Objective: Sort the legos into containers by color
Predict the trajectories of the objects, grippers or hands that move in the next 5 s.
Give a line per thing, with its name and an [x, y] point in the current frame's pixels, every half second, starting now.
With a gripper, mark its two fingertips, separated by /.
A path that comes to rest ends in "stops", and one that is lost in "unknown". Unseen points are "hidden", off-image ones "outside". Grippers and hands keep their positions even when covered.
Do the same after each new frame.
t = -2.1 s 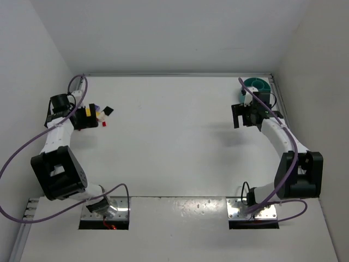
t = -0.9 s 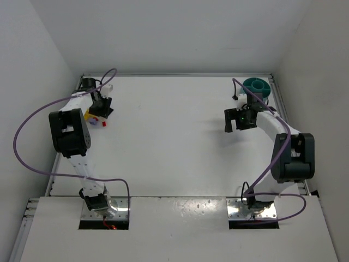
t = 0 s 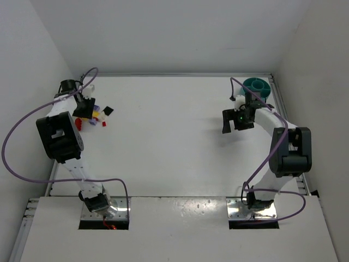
lavender lego brick: [93, 121] [93, 121] [93, 121] [95, 119] [114, 113] [139, 122] [144, 119] [149, 116] [175, 96] [196, 79] hidden
robot's left gripper: [83, 116]/[92, 118] [86, 118]/[95, 120] [90, 122]/[95, 123] [91, 121]/[96, 122] [111, 112]/[115, 115] [141, 118]/[144, 123] [146, 119]/[150, 124] [146, 118]/[149, 123] [137, 114]/[150, 128] [132, 115]/[146, 126] [129, 112]/[144, 122]
robot's right gripper: [223, 132]/[238, 129] [223, 133]/[238, 130] [222, 134]/[237, 131] [221, 134]/[235, 132] [200, 120]/[206, 121] [160, 114]/[161, 123] [153, 117]/[154, 127] [150, 123]/[151, 125] [160, 116]/[160, 118] [208, 84]/[211, 83] [246, 88]/[249, 87]

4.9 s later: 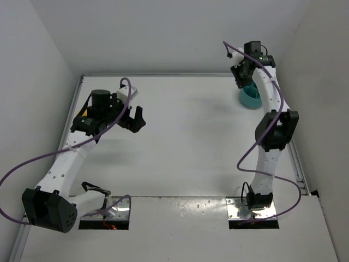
square purple lego: hidden hidden hidden hidden hidden hidden [96, 108] hidden [118, 99] [146, 110] [168, 120]
robot's left gripper: [129, 112]/[144, 122] [127, 112]/[142, 121] [125, 112]/[141, 121] [123, 112]/[139, 120] [105, 110]/[124, 114] [95, 99]/[108, 101] [88, 102]/[101, 103] [92, 108]/[100, 110] [101, 111]/[106, 111] [155, 109]/[158, 114] [165, 119]/[169, 124]
robot's right gripper: [241, 86]/[244, 85] [251, 92]/[254, 90] [255, 91]/[258, 89] [254, 92]/[261, 88] [246, 92]/[253, 88] [216, 104]/[226, 102] [210, 110]/[221, 109] [208, 110]/[219, 109] [200, 112]/[208, 113] [181, 111]/[185, 116] [174, 112]/[175, 120]

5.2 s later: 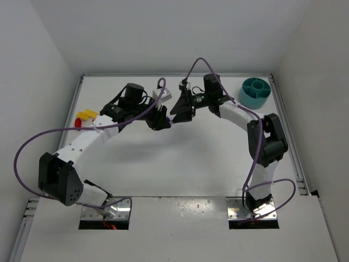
square purple lego: [170, 121] [170, 123] [198, 112] [233, 96] [249, 90] [249, 92] [248, 93] [248, 93] hidden hidden hidden
robot's left gripper: [167, 121]/[170, 125] [166, 121]/[170, 127] [151, 111]/[162, 123] [145, 113]/[156, 124] [144, 115]/[155, 125] [140, 113]/[152, 123] [92, 105]/[111, 107] [63, 127]/[78, 125] [67, 133]/[83, 132] [73, 132]/[85, 132] [80, 126]/[84, 126]
robot's right gripper: [170, 114]/[172, 122] [167, 123]/[168, 125] [191, 92]/[193, 93] [239, 75]/[243, 73] [250, 91]/[254, 89] [250, 92]/[255, 89] [237, 81]/[244, 78] [211, 108]/[216, 106] [206, 108]/[210, 107] stops

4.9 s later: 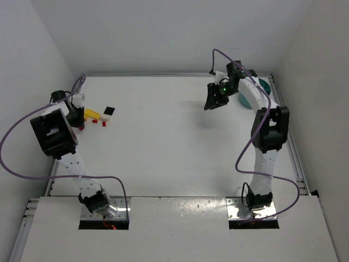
large red lego: [80, 124] [106, 113] [126, 116] [143, 124] [155, 129] [176, 121] [219, 108] [264, 97] [263, 95] stops
robot's left gripper: [80, 126]/[84, 127] [94, 113]/[98, 115] [149, 131]/[150, 134] [154, 131]/[154, 133] [155, 132]/[155, 134] [154, 131]/[154, 140] [136, 123]/[142, 131] [124, 115]/[137, 119] [123, 113]/[137, 117] [123, 109]/[137, 113] [123, 110]/[137, 114]
robot's right gripper: [206, 109]/[210, 108] [198, 110]/[202, 108] [181, 120]/[182, 116] [165, 128]/[165, 124] [156, 130]/[156, 127] [158, 128]/[159, 127] [229, 104]/[231, 102] [262, 98]/[265, 97] [263, 92]/[267, 92] [259, 95]/[262, 96] [265, 89]/[268, 91]

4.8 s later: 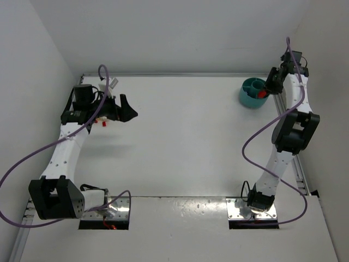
robot's left gripper: [123, 109]/[137, 113] [122, 109]/[136, 113] [122, 109]/[136, 112] [115, 108]/[131, 110] [78, 117]/[94, 116] [81, 137]/[93, 136] [93, 134]/[102, 133] [89, 127]/[100, 126] [90, 121]/[99, 121] [94, 121]/[97, 121] [112, 121]/[115, 121]
robot's right gripper: [263, 91]/[266, 92] [269, 86]/[272, 88] [265, 91]/[268, 93] [260, 87]/[269, 92] [240, 78]/[249, 80] [219, 93]/[227, 93] [217, 95]/[226, 95] [219, 95]/[227, 95] [219, 96]/[227, 96] [219, 96]/[227, 96] [205, 109]/[211, 107]

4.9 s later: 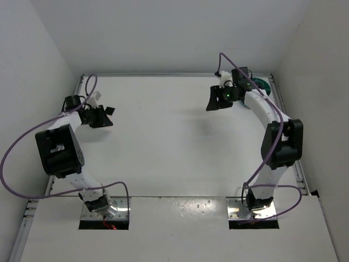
small red lego: hidden hidden [132, 121] [131, 123] hidden hidden hidden [134, 126] [181, 114] [251, 102] [269, 95]
robot's left gripper: [109, 124]/[112, 123] [136, 121]/[137, 121] [133, 120]/[132, 118] [131, 122]/[131, 120] [132, 124]/[131, 122] [132, 125]/[132, 122] [132, 124]/[132, 122] [133, 128]/[132, 120] [126, 128]/[128, 120] [114, 108]/[127, 108] [112, 112]/[127, 110]
robot's right gripper: [207, 109]/[214, 108] [183, 110]/[188, 105] [148, 123]/[152, 117] [137, 125]/[140, 119] [131, 127]/[134, 122] [131, 127]/[133, 123] [131, 126]/[133, 123] [132, 125]/[133, 124] [179, 117]/[180, 116] [260, 103]/[261, 103] [265, 98]/[266, 98]

